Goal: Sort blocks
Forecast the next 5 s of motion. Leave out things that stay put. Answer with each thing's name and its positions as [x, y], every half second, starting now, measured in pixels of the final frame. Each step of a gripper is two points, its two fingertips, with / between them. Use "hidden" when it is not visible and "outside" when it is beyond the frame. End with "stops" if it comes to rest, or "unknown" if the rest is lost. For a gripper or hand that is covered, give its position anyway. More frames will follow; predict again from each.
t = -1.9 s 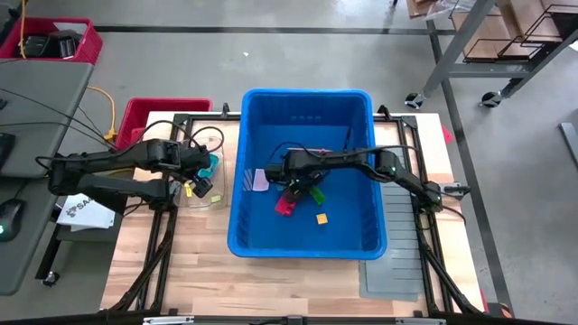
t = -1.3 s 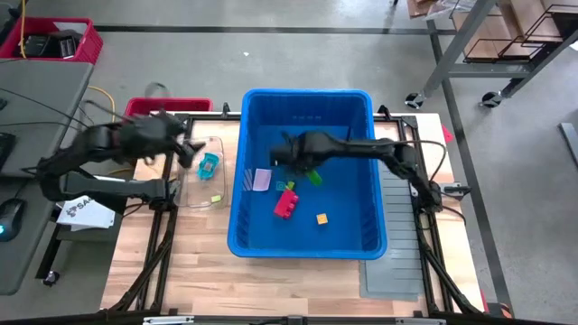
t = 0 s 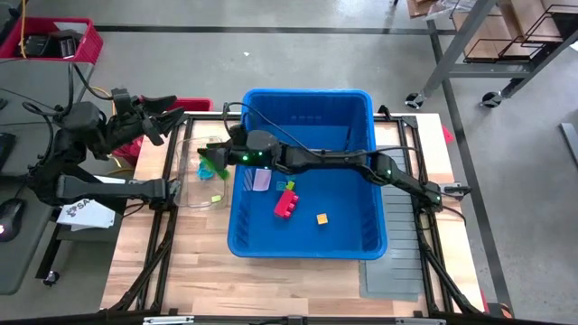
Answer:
long green block: [216, 164] [207, 180] [207, 180] [208, 180] [208, 180] [209, 180] [217, 181] [225, 182] stops
clear plastic container: [201, 172] [201, 172] [201, 172] [201, 172] [202, 172] [204, 172] [211, 173] [219, 174] stops
robot's left gripper: [178, 97]/[186, 108] [178, 97]/[186, 108] [199, 118]/[212, 132] [195, 150]/[203, 157] [215, 167]/[215, 167] [222, 166]/[222, 166] [239, 176]/[239, 176] [237, 176]/[237, 176] [208, 169]/[208, 169] [194, 163]/[194, 163] [192, 168]/[192, 168]
robot's right gripper: [199, 148]/[207, 143] [199, 129]/[203, 127] [228, 126]/[233, 116] [257, 114]/[266, 101] [257, 126]/[265, 112] [256, 131]/[264, 117] [256, 133]/[264, 118] [256, 133]/[264, 118] [256, 133]/[263, 118] [256, 133]/[263, 118] [256, 138]/[262, 122]

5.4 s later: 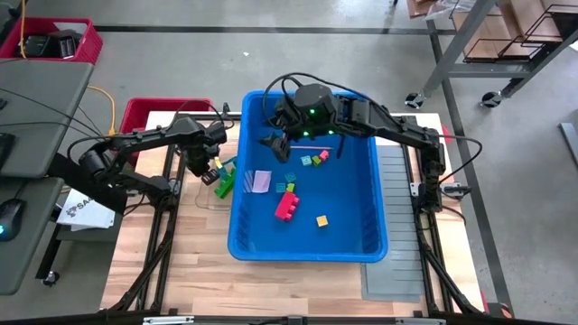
small teal block: [290, 177] [290, 177] hidden hidden hidden hidden [226, 138] [226, 161] [226, 175] stops
robot's right gripper: [257, 139]/[264, 123] [292, 169]/[304, 157] [286, 184]/[298, 175] [281, 180]/[294, 172] [283, 183]/[294, 177] [289, 165]/[293, 161] [224, 138]/[229, 135] [219, 151]/[229, 143] [280, 184]/[288, 169] [285, 184]/[299, 177] [282, 191]/[296, 189]

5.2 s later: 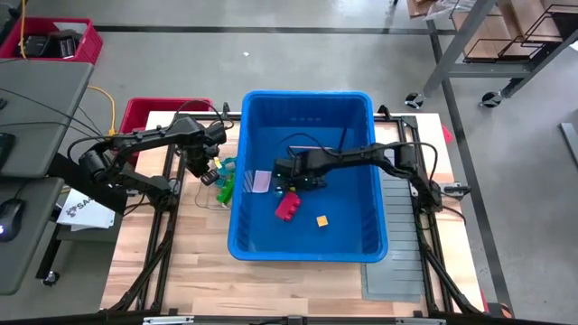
large red block: [288, 206] [288, 207] [288, 207] [288, 207] [288, 207] [288, 207] [285, 210] [292, 200] [319, 188] stops
small lime block: [292, 188] hidden hidden [231, 154] [219, 180] [213, 195] stops
robot's right gripper: [287, 189]/[301, 188] [296, 184]/[300, 184] [251, 154]/[255, 152] [227, 158]/[234, 153] [239, 156]/[250, 145] [287, 202]/[301, 192] [283, 206]/[299, 210] [289, 194]/[305, 196] [307, 181]/[320, 170] [315, 184]/[331, 185] [311, 186]/[326, 192]

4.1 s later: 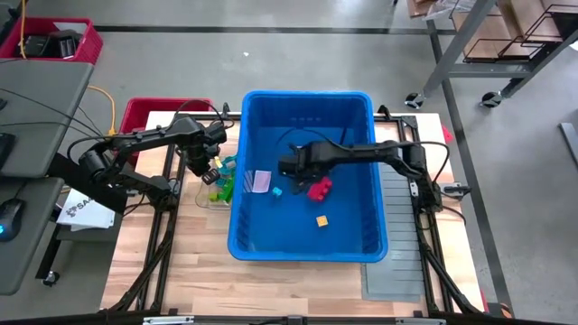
large red block: [319, 189] [321, 189] [319, 188] [316, 177] [292, 145] [243, 122] [223, 156] [222, 194] [228, 191] [233, 190] [234, 190]
robot's right gripper: [306, 182]/[320, 173] [310, 184]/[327, 186] [308, 187]/[323, 192] [309, 189]/[322, 188] [279, 136]/[291, 135] [242, 125]/[246, 128] [233, 136]/[234, 138] [233, 141]/[234, 142] [265, 178]/[271, 169] [270, 192]/[278, 180] [275, 197]/[282, 185]

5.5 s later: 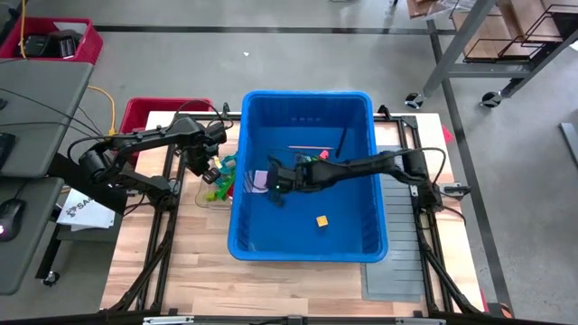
small cyan block: hidden [275, 176] hidden hidden hidden hidden hidden hidden hidden [241, 131] [232, 153]
robot's right gripper: [278, 179]/[279, 178] [249, 144]/[249, 143] [270, 178]/[274, 166] [272, 178]/[273, 165] [274, 182]/[276, 171] [280, 179]/[282, 169] [286, 177]/[294, 170] [287, 178]/[297, 172] [292, 176]/[295, 174] [260, 144]/[263, 141] [230, 148]/[234, 145]

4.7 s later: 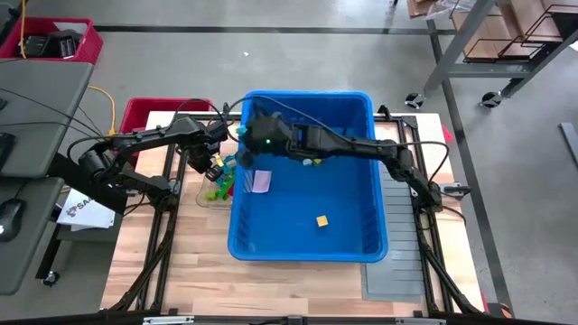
small cyan block: [241, 131] [227, 168] [222, 179] [216, 185] stops
small pink block: hidden hidden [323, 155] [324, 156] [325, 157] [324, 158] [322, 160] [321, 162] hidden hidden [227, 169]
robot's right gripper: [242, 135]/[245, 132] [226, 155]/[234, 148] [255, 144]/[265, 131] [317, 156]/[328, 147] [316, 159]/[327, 151] [319, 158]/[328, 149] [315, 163]/[325, 156] [317, 164]/[323, 159] [308, 145]/[313, 141] [239, 125]/[243, 123] [226, 145]/[233, 142]

